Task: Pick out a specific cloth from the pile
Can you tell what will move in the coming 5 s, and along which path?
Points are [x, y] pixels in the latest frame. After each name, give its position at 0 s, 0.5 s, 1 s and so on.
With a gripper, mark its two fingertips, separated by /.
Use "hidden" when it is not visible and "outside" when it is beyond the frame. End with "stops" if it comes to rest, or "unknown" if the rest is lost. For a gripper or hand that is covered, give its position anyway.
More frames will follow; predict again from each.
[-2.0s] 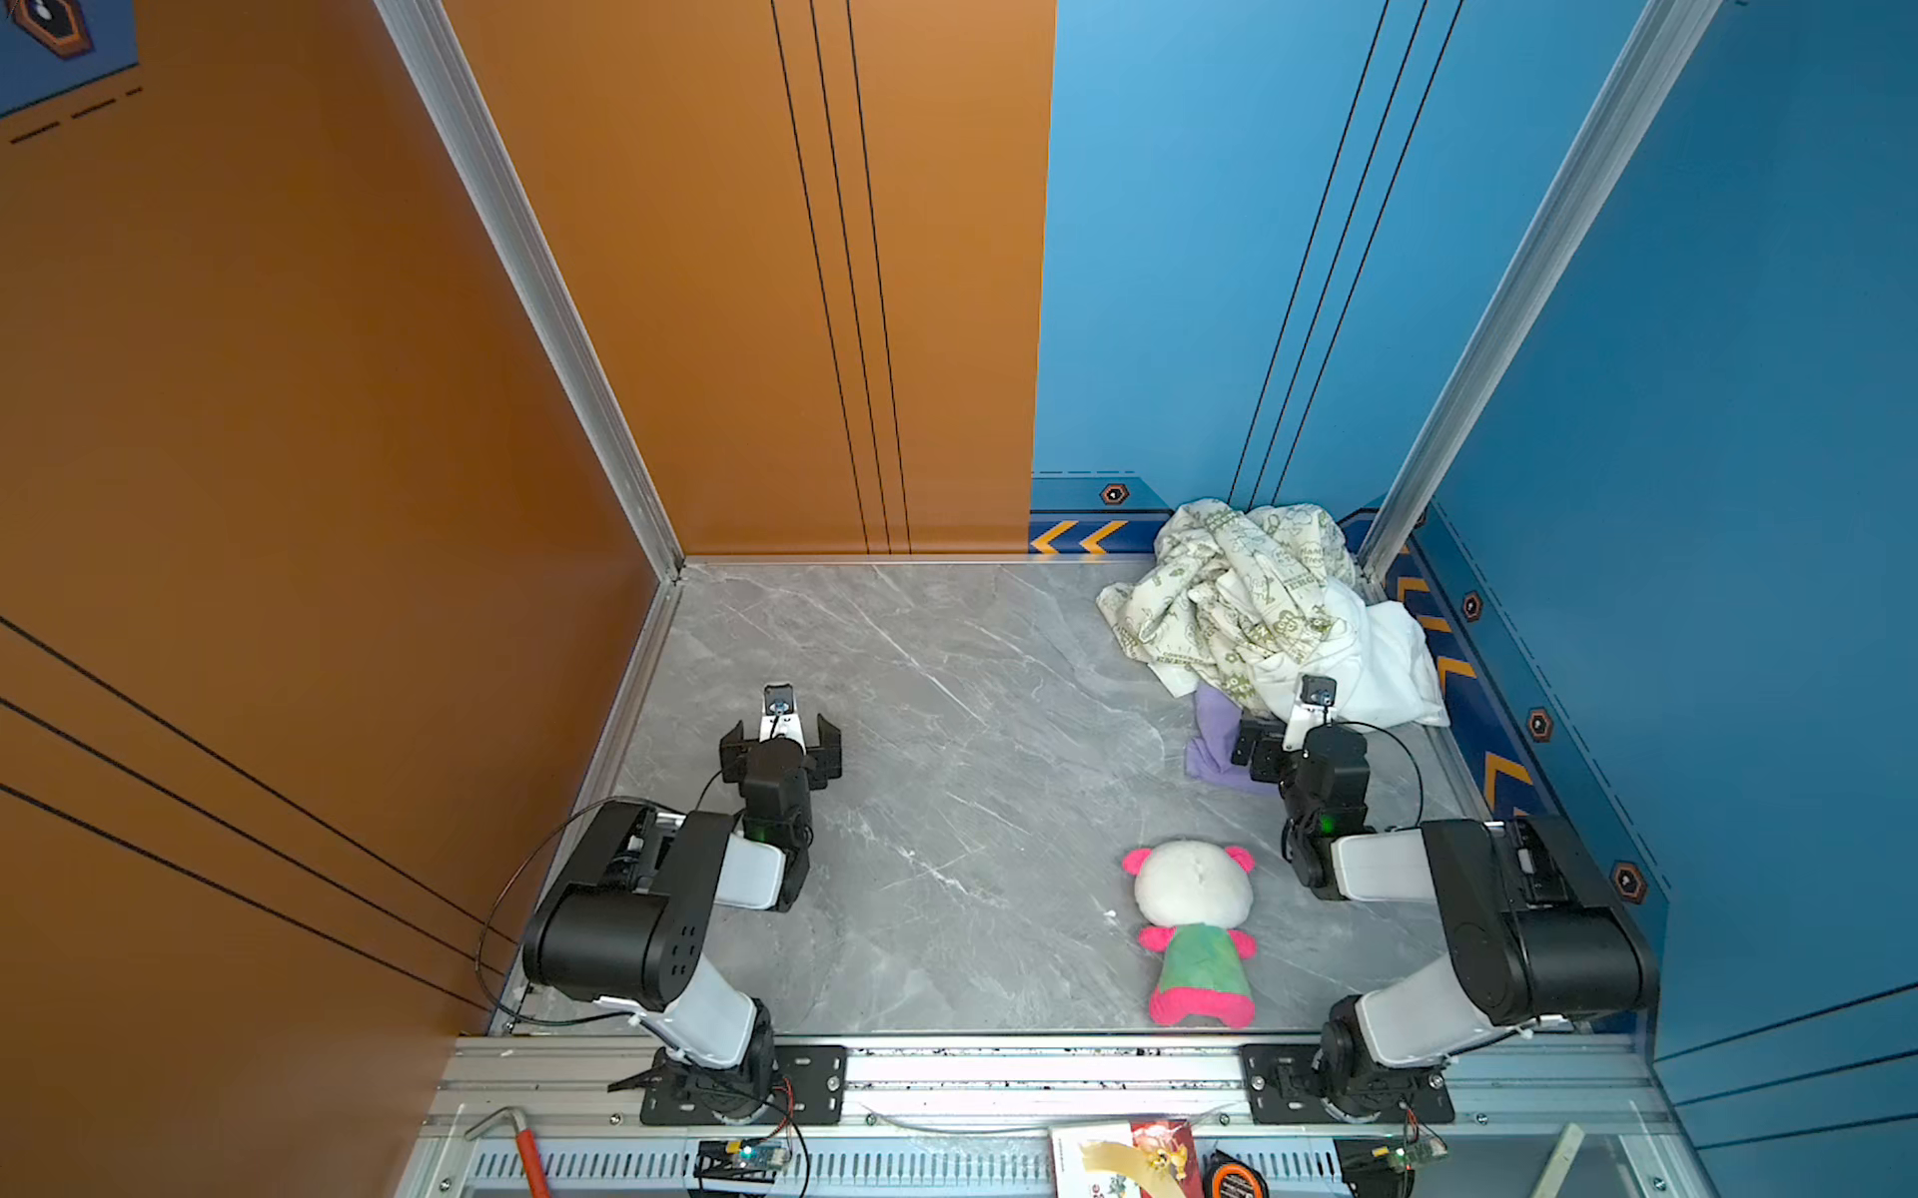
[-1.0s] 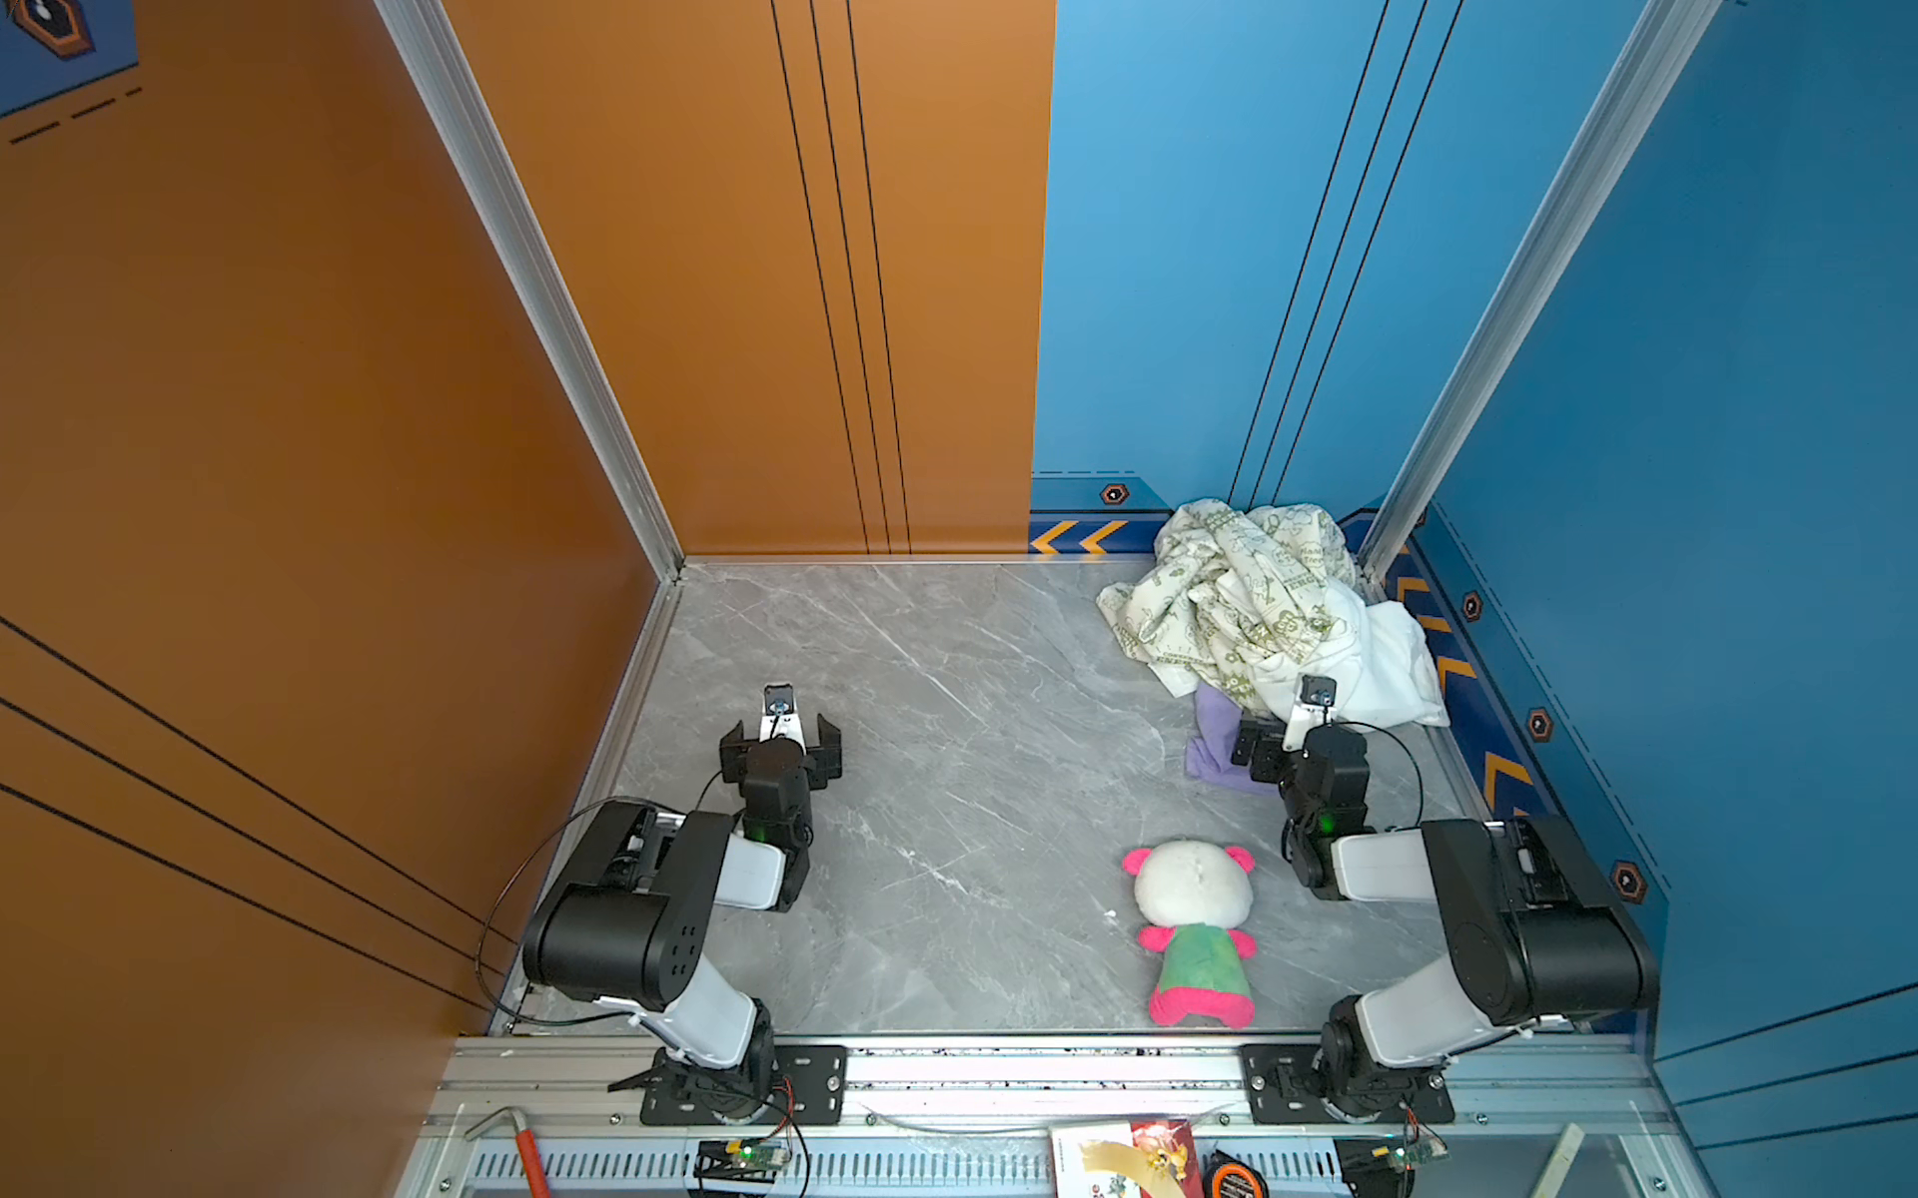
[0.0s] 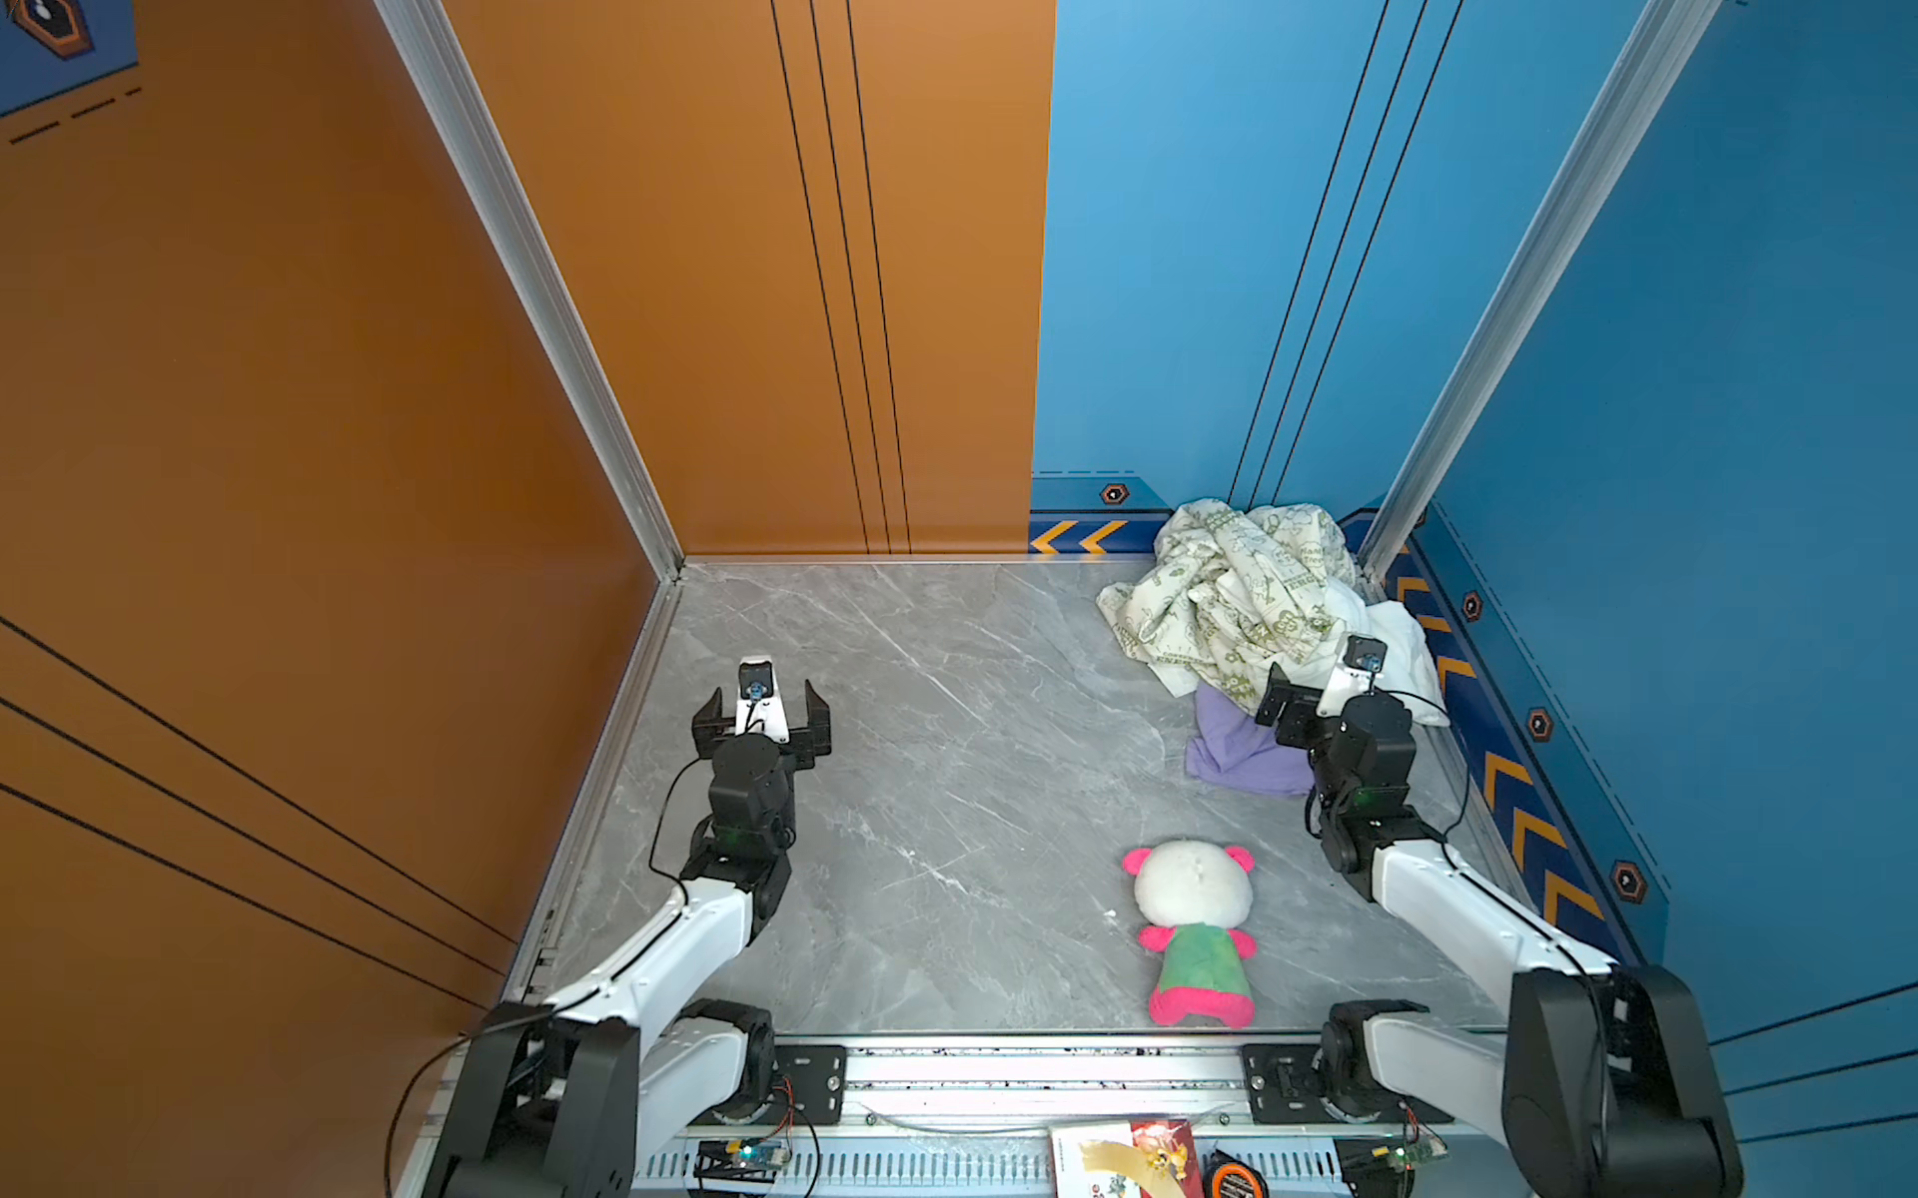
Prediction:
purple cloth: [1241, 746] [1241, 746] [1241, 746] [1241, 746] [1241, 746] [1243, 743] [1253, 723] [1276, 663] [1285, 641] [1277, 644] [1231, 655]
white cloth: [1349, 659] [1349, 659] [1349, 659] [1349, 659] [1349, 659] [1346, 659] [1338, 657] [1319, 651] [1309, 658] [1302, 669] [1295, 677]
robot's left gripper: [722, 691]/[805, 685] [763, 692]/[845, 708] stops
robot's right gripper: [1275, 668]/[1356, 682] [1254, 668]/[1332, 682] [1231, 731]/[1280, 738] [1214, 748]/[1242, 754] [1224, 764]/[1227, 765] [1244, 711]/[1245, 712] [1273, 685]/[1275, 685] [1310, 613]/[1312, 614] [1332, 563]/[1334, 564] [1373, 469]/[1375, 470] [1193, 511]/[1194, 512]

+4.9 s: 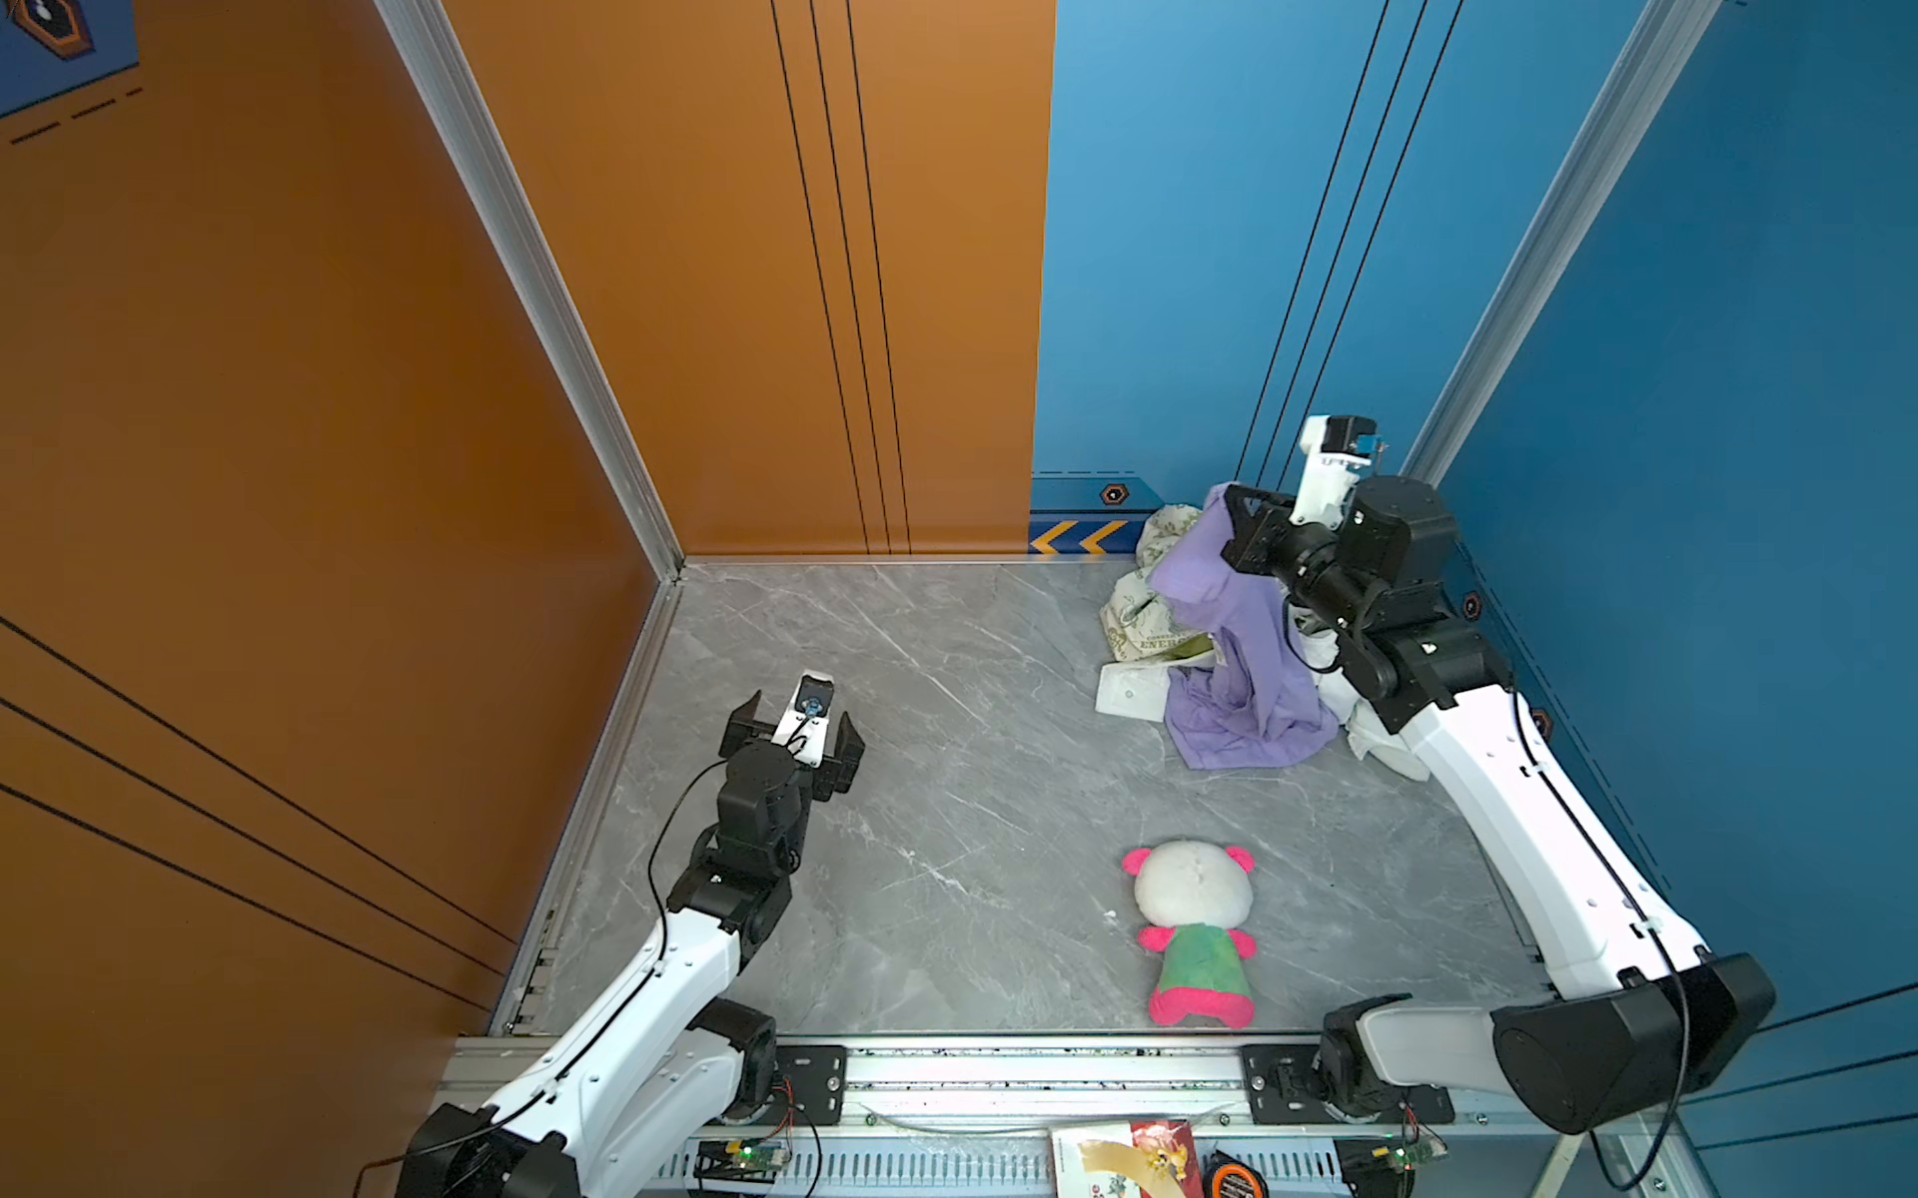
purple cloth: [1241, 644] [1169, 726] [1160, 737] [1160, 737] [1160, 737] [1160, 737] [1156, 735] [1197, 734] [1275, 691] [1264, 644] [1122, 594]
robot's right gripper: [1228, 492]/[1230, 492] [1128, 624]/[1170, 612] [1193, 683]/[1241, 679] [1236, 750]/[1285, 769] [1260, 750]/[1285, 781] [1256, 757]/[1266, 777] [1267, 743]/[1268, 744] [1309, 666]/[1309, 668] [1368, 562]/[1369, 563] [1307, 480]/[1308, 481] [1162, 396]/[1163, 396]

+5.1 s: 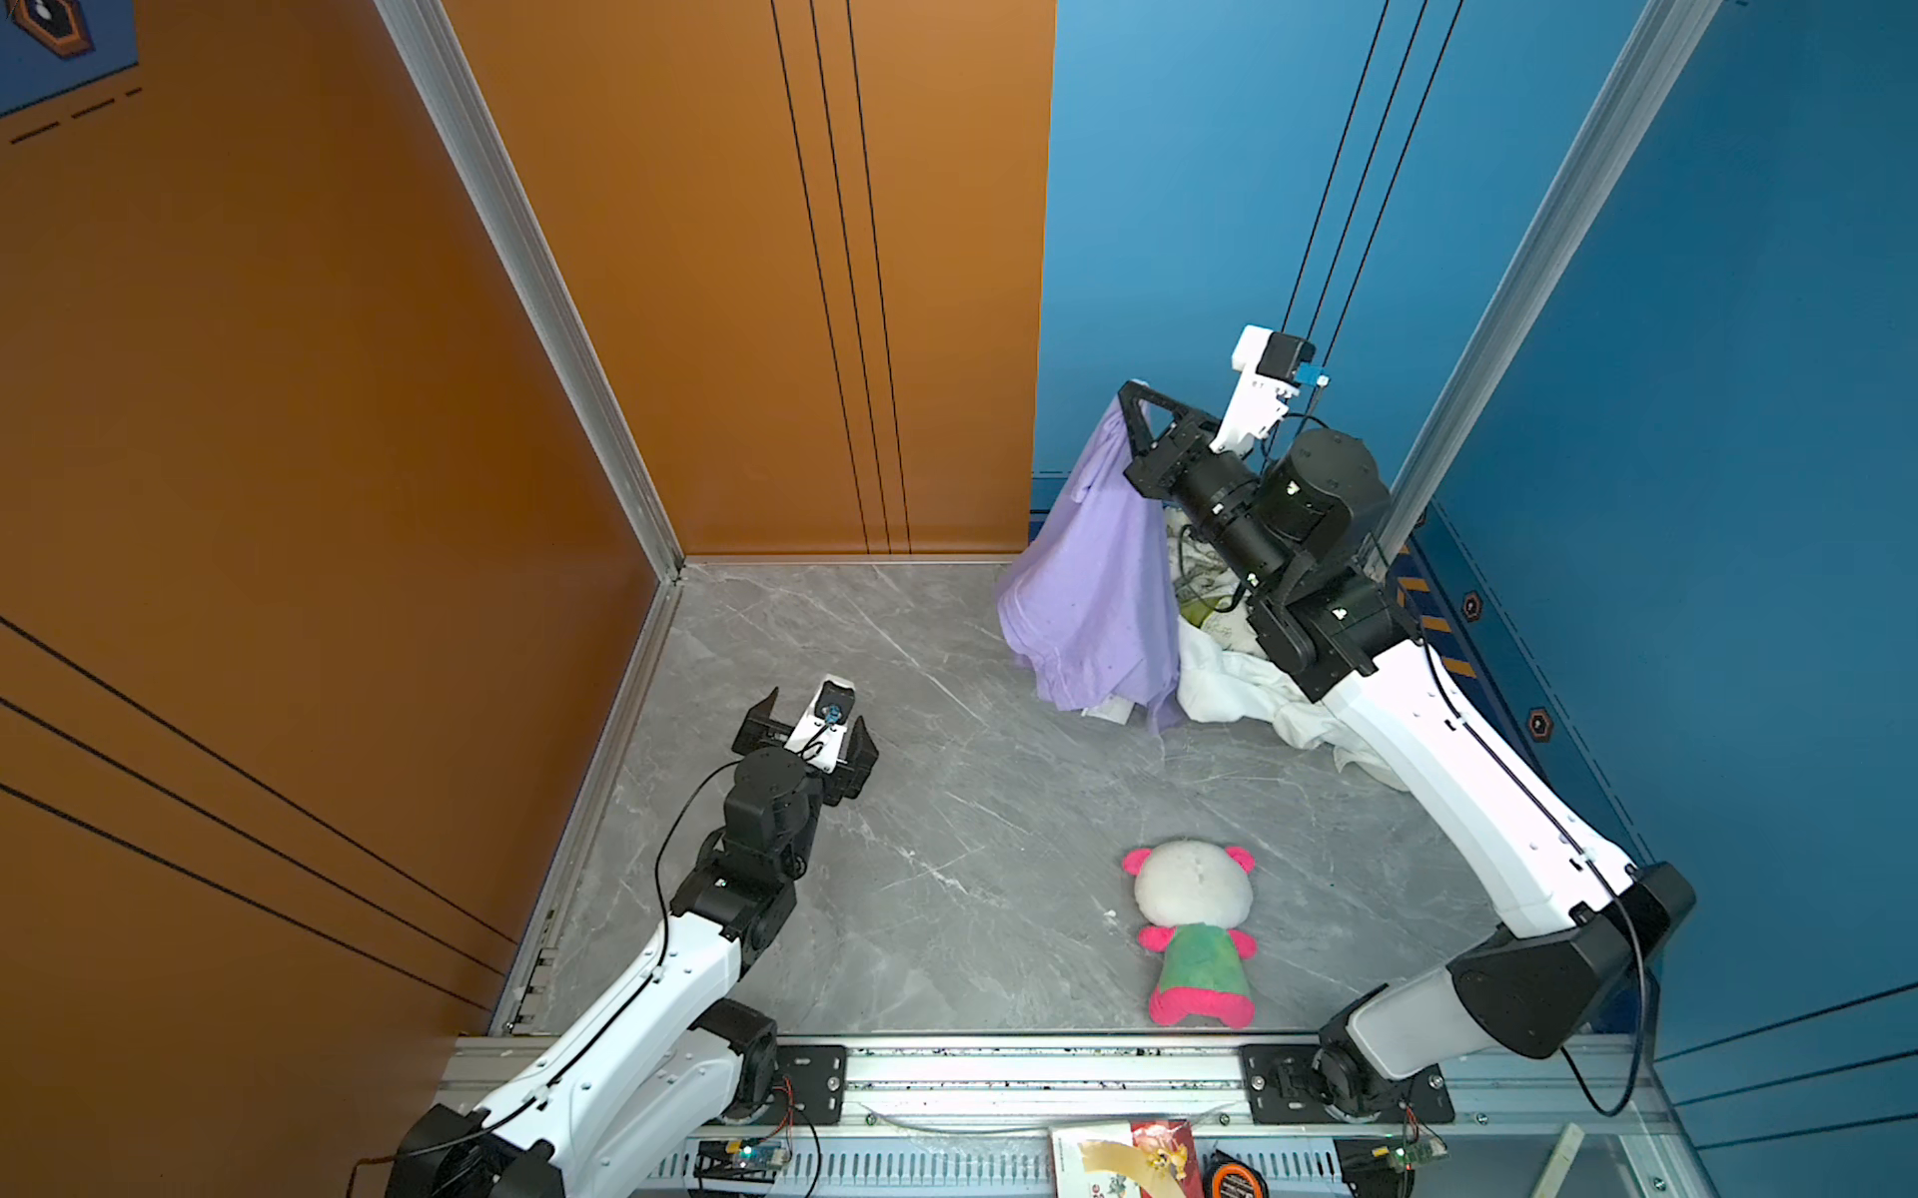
purple cloth: [1094, 584] [990, 661] [971, 719] [971, 719] [971, 719] [971, 717] [971, 680] [971, 595] [884, 613] [876, 626] [848, 650]
robot's right gripper: [1124, 389]/[1125, 389] [919, 527]/[957, 518] [1000, 581]/[1056, 560] [1019, 666]/[1060, 653] [1000, 704]/[1026, 699] [1012, 682]/[1014, 682] [999, 556]/[1000, 556] [938, 454]/[939, 454] [870, 459]/[872, 459] [845, 548]/[846, 549] [852, 719]/[853, 719]

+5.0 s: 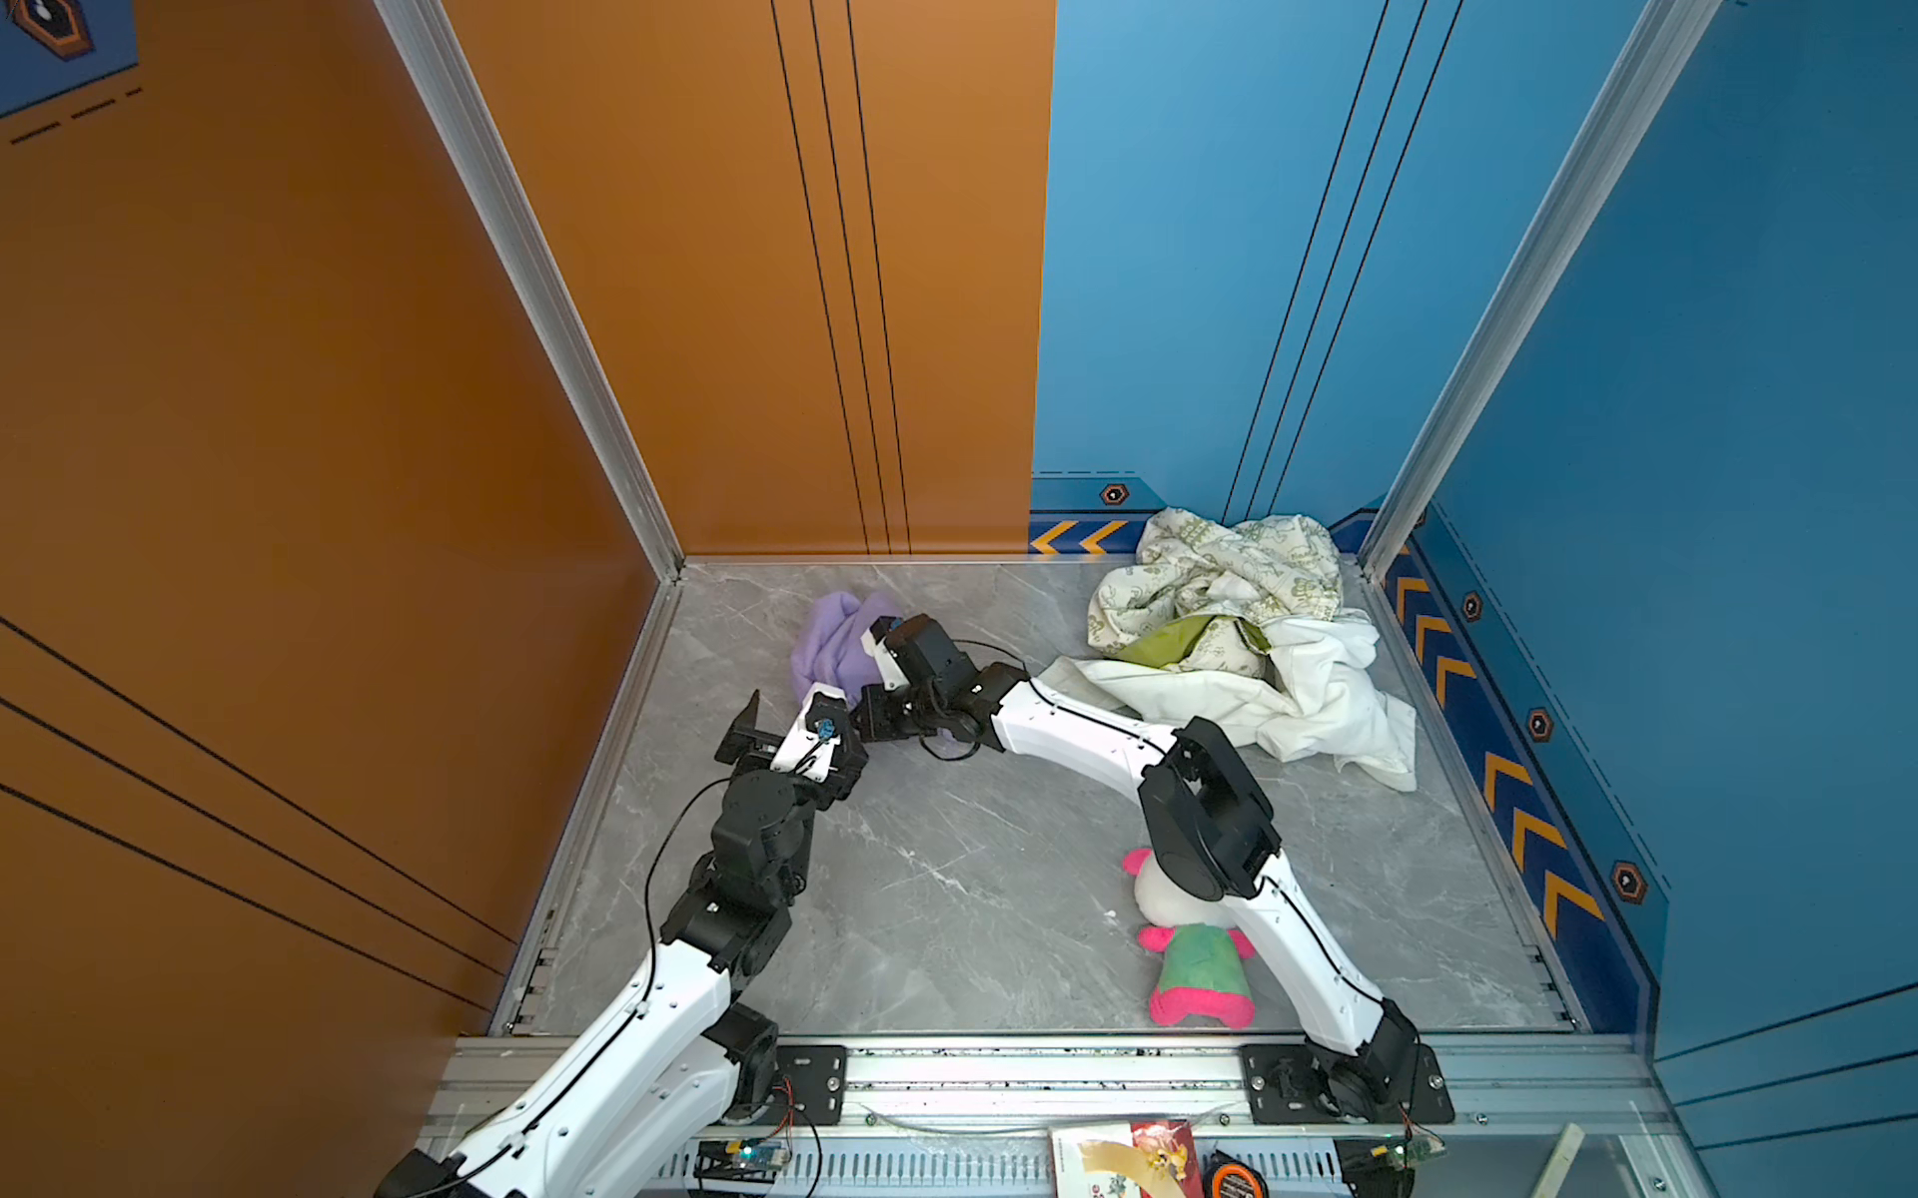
purple cloth: [848, 650] [860, 665] [869, 683] [874, 687] [879, 691] [881, 692] [881, 692] [878, 695] [867, 704] stops
robot's left gripper: [759, 693]/[841, 717] [746, 692]/[831, 710] [721, 694]/[811, 702] [702, 699]/[792, 699] [717, 697]/[803, 699] [789, 700]/[848, 707] [832, 728]/[874, 731] [842, 757]/[851, 757] [791, 776]/[799, 774] [740, 762]/[796, 752] [714, 726]/[793, 713]
robot's right gripper: [851, 718]/[853, 718] [860, 764]/[863, 764] [856, 792]/[865, 791] [844, 767]/[876, 763] [869, 696]/[921, 691] [968, 626]/[1025, 627] [1012, 628]/[1070, 633] [1025, 626]/[1083, 632] [1028, 630]/[1085, 639] [1039, 623]/[1098, 631] [1147, 622]/[1219, 633]

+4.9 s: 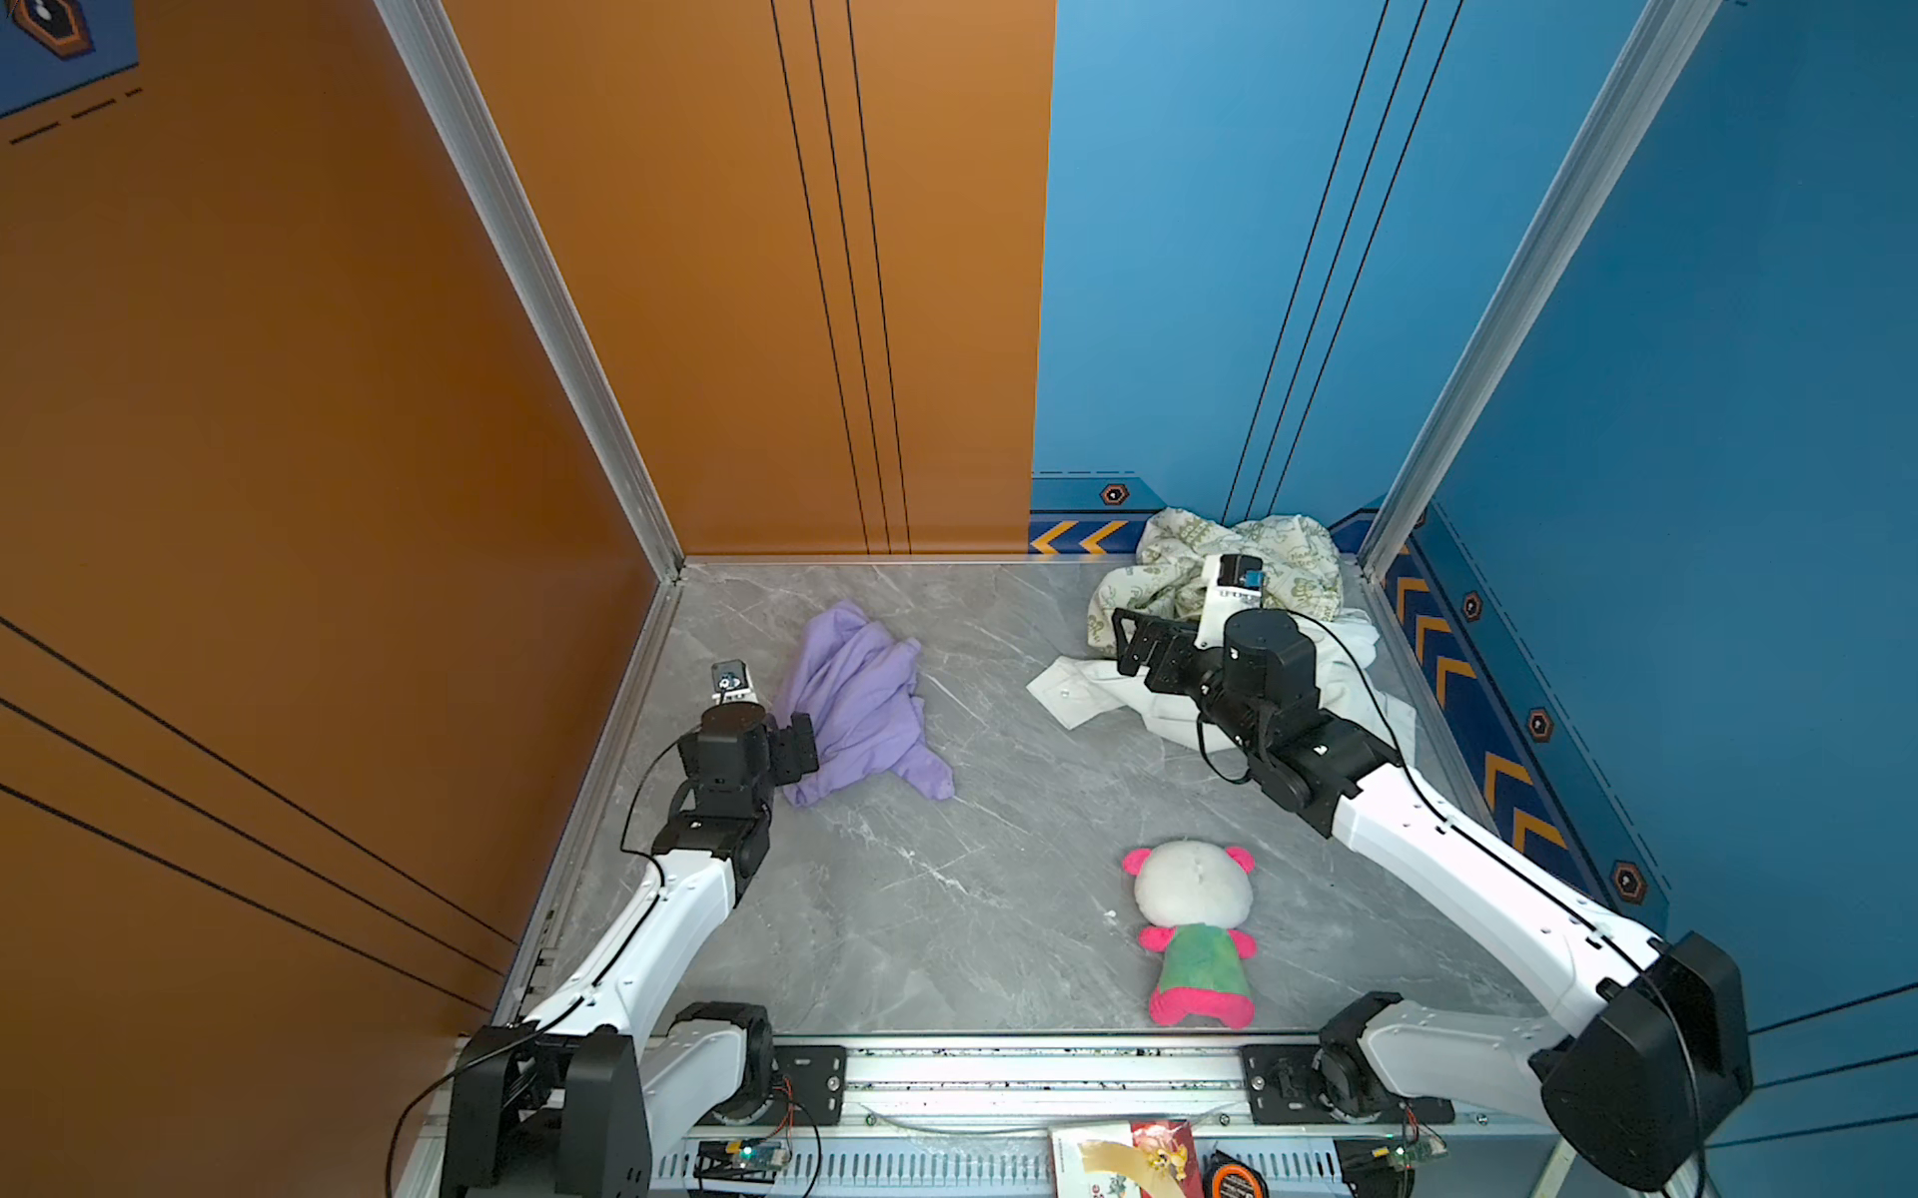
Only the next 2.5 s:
robot's right gripper: [1117, 614]/[1185, 625] [1265, 705]/[1345, 728] [1265, 749]/[1345, 763] [1234, 727]/[1309, 728] stops

